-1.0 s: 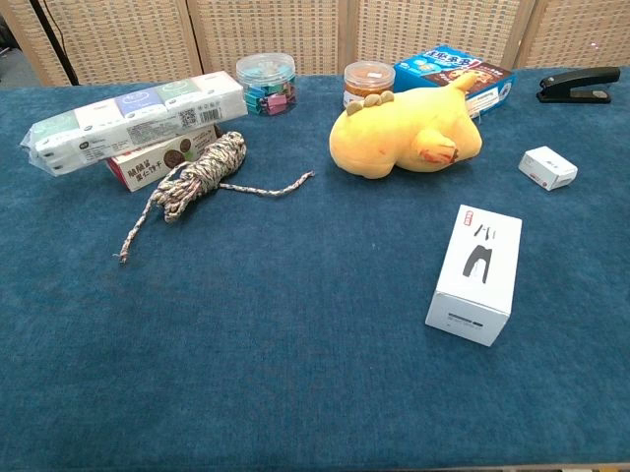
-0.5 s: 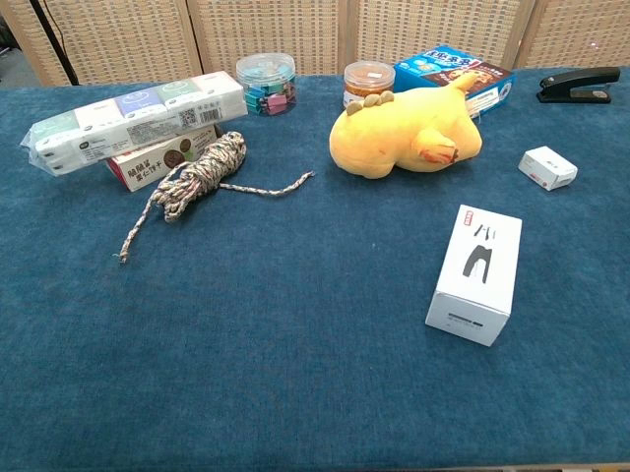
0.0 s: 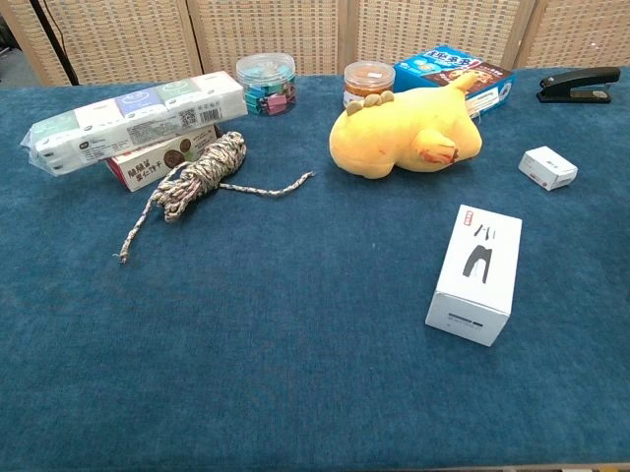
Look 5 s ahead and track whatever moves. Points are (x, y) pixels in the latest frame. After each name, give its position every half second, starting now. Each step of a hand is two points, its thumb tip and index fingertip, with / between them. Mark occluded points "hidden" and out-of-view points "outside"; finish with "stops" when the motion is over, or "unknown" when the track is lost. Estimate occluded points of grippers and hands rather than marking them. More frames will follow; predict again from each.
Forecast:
yellow plush dinosaur: (407, 131) (407, 131) (407, 131) (407, 131) (407, 131) (407, 131) (407, 131) (407, 131) (406, 132) (410, 130) (421, 119)
robot hand: outside (451, 145)/(434, 58) (314, 104)/(321, 36) (262, 89)/(284, 37) (267, 94)/(294, 50) (252, 119)/(281, 74) (304, 115)/(330, 70) (319, 96)/(345, 59) (279, 118)/(303, 77) (303, 124)/(327, 82) (358, 98)/(383, 68)

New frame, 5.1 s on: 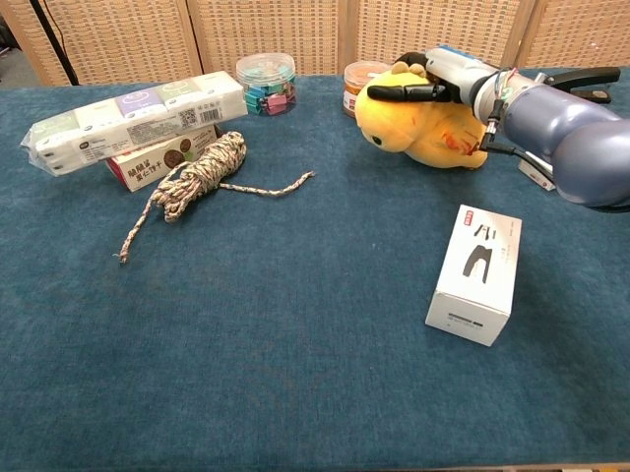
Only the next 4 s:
yellow plush dinosaur: (424, 116) (410, 128) (408, 130) (409, 132) (416, 128) (423, 121) (405, 129) stops
robot hand: (369, 91)/(395, 65) (313, 94)/(336, 57) (281, 89)/(307, 62) (292, 102)/(320, 76) (339, 93)/(366, 75) (396, 62)/(422, 59) (398, 42)/(421, 32) (438, 34)/(466, 5) outside

